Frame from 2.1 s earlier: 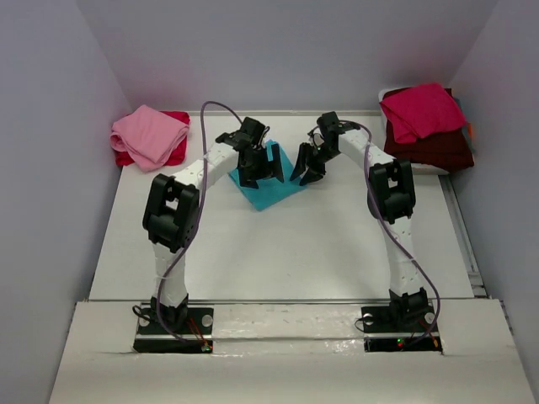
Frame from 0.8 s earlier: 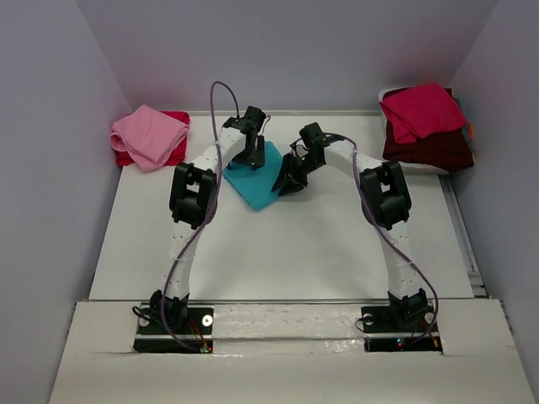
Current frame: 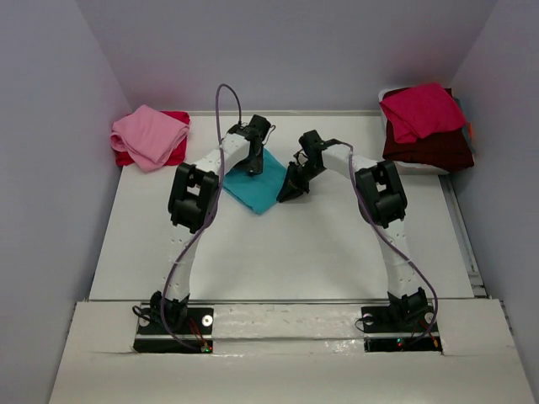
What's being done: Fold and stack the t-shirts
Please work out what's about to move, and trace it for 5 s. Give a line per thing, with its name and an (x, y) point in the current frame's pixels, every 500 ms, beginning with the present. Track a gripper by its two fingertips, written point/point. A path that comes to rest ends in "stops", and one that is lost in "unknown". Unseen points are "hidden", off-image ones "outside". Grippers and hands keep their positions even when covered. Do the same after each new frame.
teal folded t-shirt: (257, 181) (261, 189) (273, 212) stops
left gripper: (248, 175)/(254, 175) (248, 185)/(253, 187) (237, 209)/(263, 212) (240, 206)/(269, 205) (229, 215)/(257, 211) (228, 230)/(254, 222) (233, 231)/(256, 219) (236, 231)/(255, 216) (236, 229)/(253, 213) (239, 222)/(258, 206) (248, 221)/(273, 209)
right gripper: (277, 199)/(280, 202) (290, 197)/(292, 199) (306, 192)/(309, 194) (304, 199)/(306, 202) (295, 217)/(298, 220) (294, 225)/(297, 227) (294, 226)/(297, 229) stops

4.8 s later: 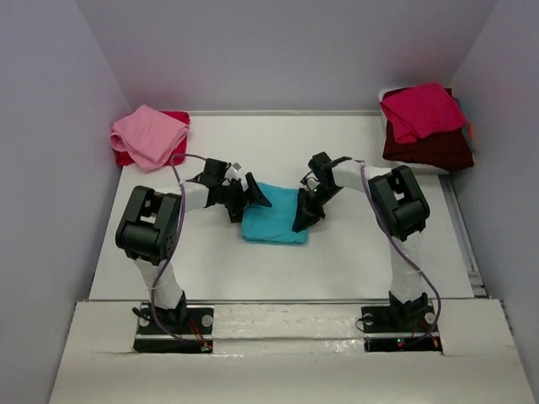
teal folded t-shirt: (276, 214) (276, 215) (273, 211) (253, 188) (236, 168) (211, 148) (186, 117) (166, 118) (161, 124) (161, 126) (161, 120)
left gripper: (245, 221)/(271, 206) (253, 222)/(274, 214) (260, 217)/(270, 214) (245, 188)/(253, 186) (234, 165)/(240, 163) (219, 147)/(224, 144) (196, 126)/(201, 123) (162, 121)/(167, 119) (156, 126)/(161, 124) (155, 129)/(160, 127) (158, 122)/(163, 119)
right gripper: (292, 230)/(296, 232) (292, 230)/(296, 232) (293, 227)/(299, 231) (299, 214)/(314, 218) (304, 208)/(325, 212) (311, 214)/(332, 217) (317, 220)/(339, 221) (315, 218)/(337, 219) stops

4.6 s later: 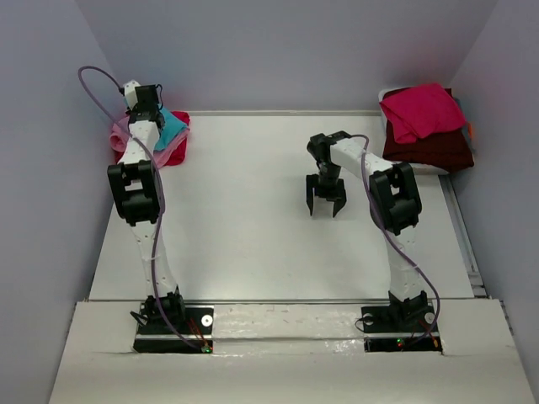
teal folded t-shirt: (161, 126) (161, 118) (162, 110) (160, 124) (164, 136) (164, 137) (155, 128) (145, 130) (142, 134) (143, 134) (145, 126)
left gripper: (155, 130)/(160, 127) (158, 120)/(164, 117) (162, 111)/(168, 106) (161, 120)/(167, 115) (168, 137)/(174, 132) (169, 138)/(174, 134) (164, 125)/(170, 121) (157, 125)/(162, 121) (155, 129)/(160, 125) (156, 131)/(161, 126) (158, 126)/(163, 121)

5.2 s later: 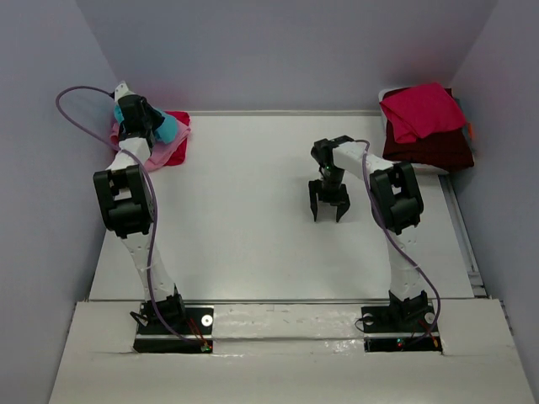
teal folded t-shirt: (146, 123) (151, 124) (155, 127) stops
left gripper: (159, 125)/(164, 119) (160, 127)/(167, 120) (160, 135)/(170, 126) (146, 137)/(165, 121) (150, 127)/(172, 109) (159, 130)/(182, 113) (150, 144)/(169, 126) (145, 149)/(164, 131) (145, 149)/(165, 129) (147, 141)/(168, 121) (150, 140)/(171, 120)
right gripper: (315, 221)/(337, 222) (315, 221)/(337, 222) (315, 221)/(337, 222) (313, 223)/(335, 225) (309, 223)/(330, 226) (304, 222)/(323, 225) (301, 220)/(320, 225) (299, 219)/(318, 224) (298, 216)/(317, 221) (298, 212)/(317, 216) (298, 209)/(318, 213)

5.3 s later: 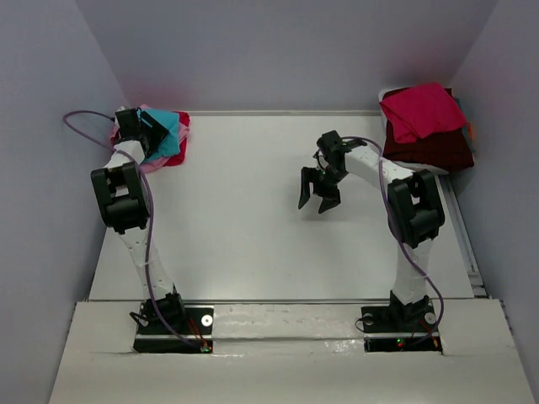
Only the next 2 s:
left gripper: (150, 151)/(168, 132) (152, 134)/(174, 113) (221, 142)/(246, 131) (242, 172)/(271, 169) (243, 175)/(273, 174)
right gripper: (299, 209)/(319, 213) (300, 192)/(322, 197) (301, 180)/(328, 185) stops

